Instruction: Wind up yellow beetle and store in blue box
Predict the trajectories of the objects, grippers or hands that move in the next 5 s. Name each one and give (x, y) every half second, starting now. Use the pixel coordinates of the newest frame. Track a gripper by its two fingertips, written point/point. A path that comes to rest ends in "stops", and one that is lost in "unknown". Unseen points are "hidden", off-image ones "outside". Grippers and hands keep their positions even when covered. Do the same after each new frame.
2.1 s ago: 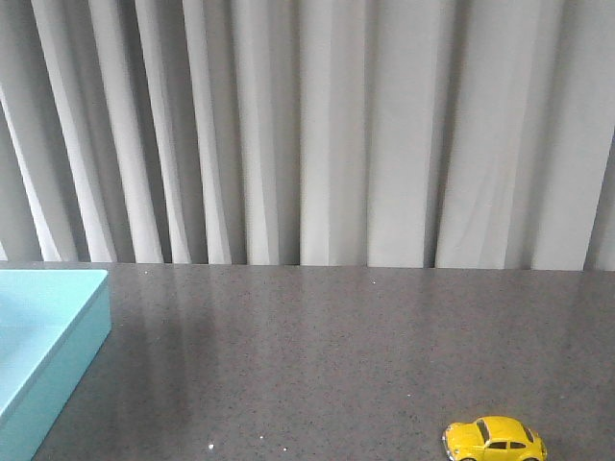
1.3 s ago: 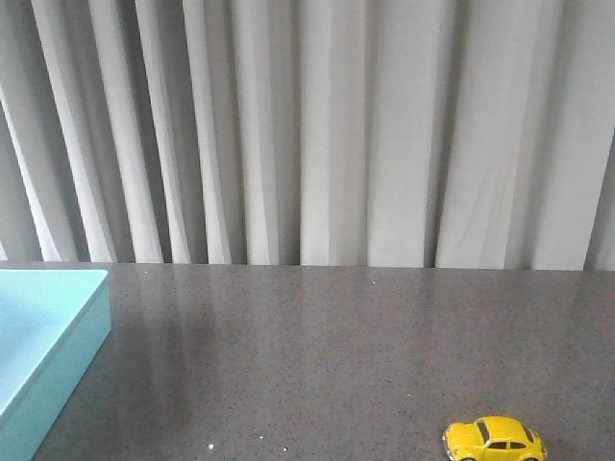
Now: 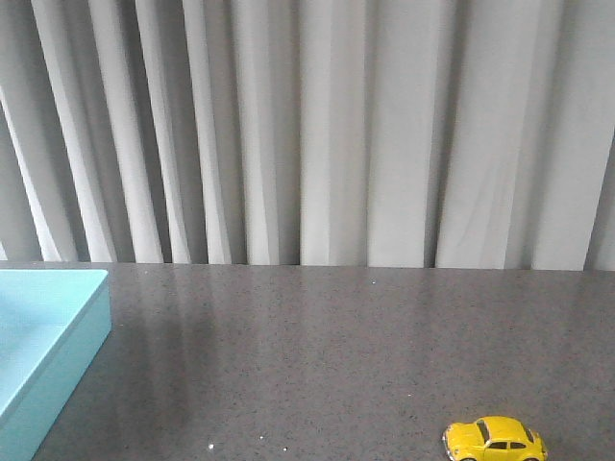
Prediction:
yellow toy beetle car: (495, 441) (495, 441) (495, 441) (495, 441) (495, 441) (495, 441) (495, 441) (493, 441) (537, 442) (596, 444) (605, 445)
robot's right gripper: outside outside outside outside (544, 415)/(610, 411) (496, 406)/(553, 406) (478, 422)/(529, 422) (473, 431)/(523, 429) (525, 431)/(577, 436) outside outside

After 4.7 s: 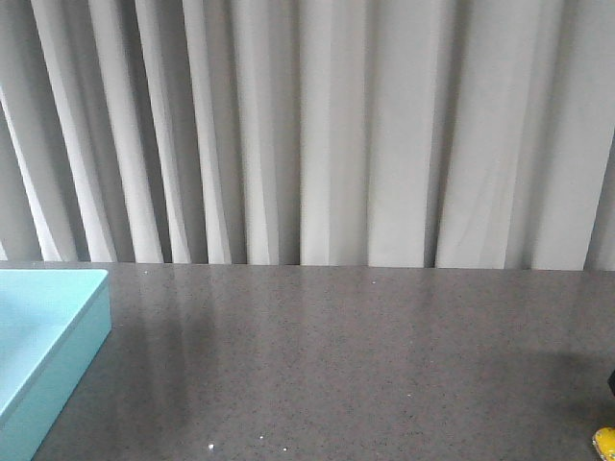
yellow toy beetle car: (608, 445) (603, 445) (466, 437) (327, 429) (188, 421) (104, 416) stops
robot's left gripper: outside outside outside outside outside outside outside/(17, 390) (70, 347)/(87, 386) (106, 365)/(112, 402) (117, 393)/(119, 431) (120, 405)/(121, 440)
robot's right gripper: outside outside (600, 361)/outside outside outside stops

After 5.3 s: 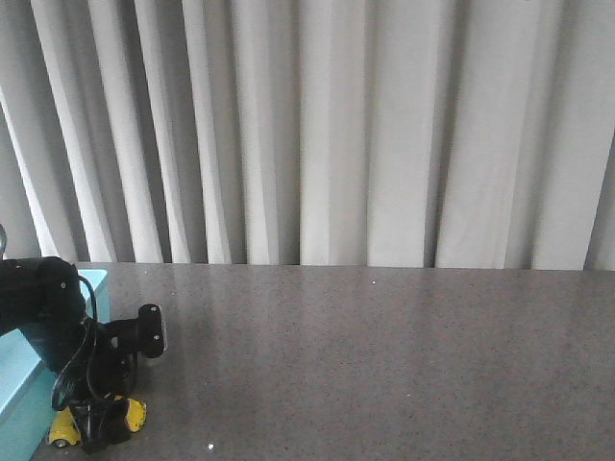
yellow toy beetle car: (97, 420) (111, 380) (76, 298) (6, 268) hidden hidden (3, 380) stops
robot's left gripper: (121, 408)/(122, 436) (141, 355)/(147, 381) (74, 269)/(95, 292) outside outside outside outside outside outside outside outside

